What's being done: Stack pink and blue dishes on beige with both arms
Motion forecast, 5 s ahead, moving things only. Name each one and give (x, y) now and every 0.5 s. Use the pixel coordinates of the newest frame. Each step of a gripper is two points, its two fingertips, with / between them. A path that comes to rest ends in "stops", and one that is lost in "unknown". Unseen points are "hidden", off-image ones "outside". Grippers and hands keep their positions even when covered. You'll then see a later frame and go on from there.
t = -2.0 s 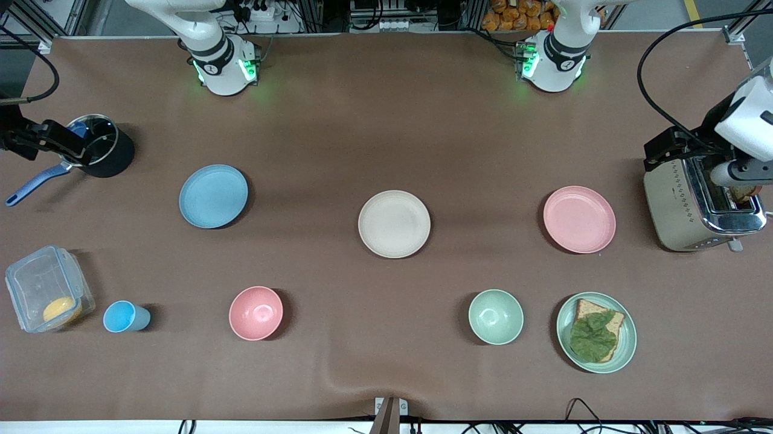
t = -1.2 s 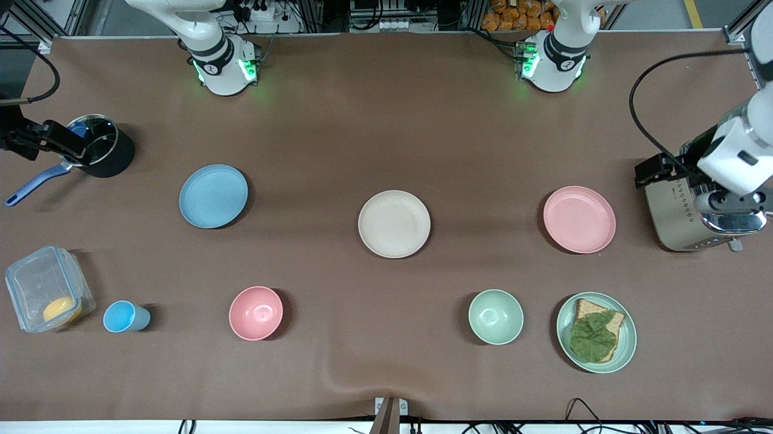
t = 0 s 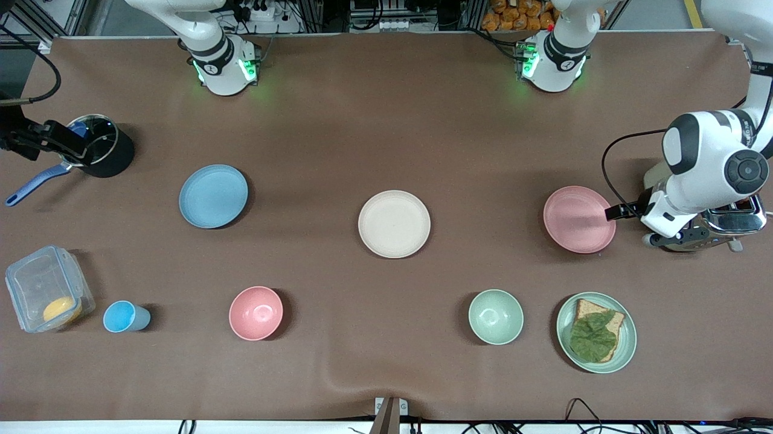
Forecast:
pink plate: (580, 219) (580, 219) (580, 219) (580, 219) (581, 222) (567, 227) (517, 236) (428, 224) (404, 222) (394, 223) (394, 224)
robot's left gripper: (609, 218)/(642, 213) (607, 218)/(637, 212) (604, 217)/(629, 212) (604, 217)/(622, 213) (609, 216)/(612, 215) (600, 221)/(601, 221) (555, 229)/(557, 228) (463, 209)/(464, 209) (433, 210)/(435, 209) (425, 208)/(427, 207) (424, 209)/(425, 208)
robot's right gripper: (40, 156)/(89, 161) (41, 158)/(90, 163) (53, 167)/(99, 173) (84, 187)/(126, 192) (110, 206)/(147, 206) (135, 213)/(167, 209) (153, 217)/(182, 209) (164, 215)/(191, 207) (184, 207)/(190, 205) (187, 202)/(189, 202) (182, 205)/(184, 204)

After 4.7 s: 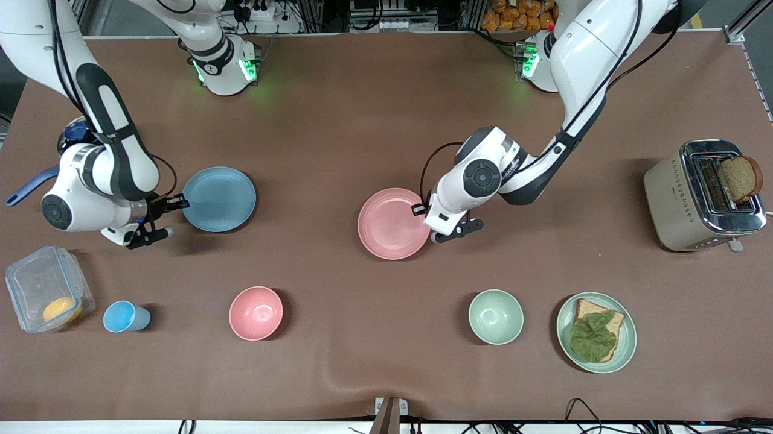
blue plate: (219, 199) (217, 200) (215, 201) (247, 204) (299, 207) (351, 211) (370, 216) (389, 222) stops
robot's left gripper: (425, 209)/(426, 208) (424, 209)/(425, 208) (418, 218)/(436, 211) (490, 230)/(520, 210) (544, 216)/(583, 201) (590, 205)/(636, 195) (606, 200)/(653, 189) (635, 197)/(681, 187) (649, 188)/(696, 179) stops
robot's right gripper: (185, 204)/(186, 203) (181, 204)/(182, 204) (179, 206)/(180, 205) (198, 206)/(199, 206) (262, 204)/(263, 204) (317, 208)/(319, 208) (353, 214)/(354, 214) (356, 213)/(364, 213) (334, 226)/(360, 226) (254, 234)/(280, 236) (175, 235)/(203, 232)

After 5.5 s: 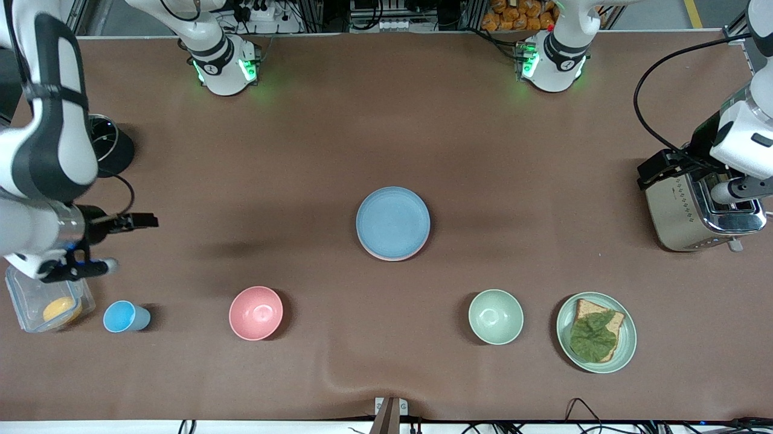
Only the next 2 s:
robot's right gripper: (117, 228)/(155, 222) (73, 186)/(117, 186) (52, 175)/(98, 177) stops

